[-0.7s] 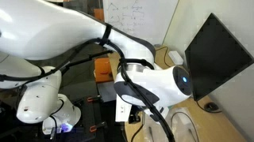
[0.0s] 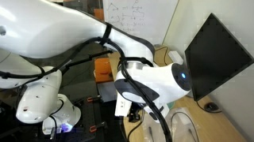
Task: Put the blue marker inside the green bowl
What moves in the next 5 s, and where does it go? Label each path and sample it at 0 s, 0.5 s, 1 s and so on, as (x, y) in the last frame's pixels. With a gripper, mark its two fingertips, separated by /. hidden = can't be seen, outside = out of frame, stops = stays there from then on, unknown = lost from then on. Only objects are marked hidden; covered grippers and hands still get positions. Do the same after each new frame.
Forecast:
blue marker: hidden hidden hidden (127, 85) (127, 85) (127, 85) (127, 85) (127, 85) (127, 85) (130, 85) (139, 90)
gripper: (129, 116)/(130, 98) (125, 99)/(131, 87) (115, 88)/(124, 80) (115, 83)/(126, 79) (116, 87)/(127, 86) (116, 92)/(126, 92) (120, 92)/(129, 92) (121, 89)/(130, 89) (125, 89)/(128, 89) (128, 88)/(130, 88) (137, 94)/(140, 94)

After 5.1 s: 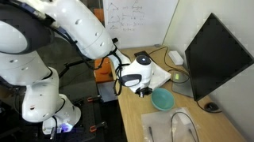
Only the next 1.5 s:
blue marker: (142, 92) (153, 95) (160, 99) (160, 103)
gripper: (141, 96)/(143, 96) (152, 98)/(155, 98) (159, 103)/(162, 103) (160, 101)/(168, 101)

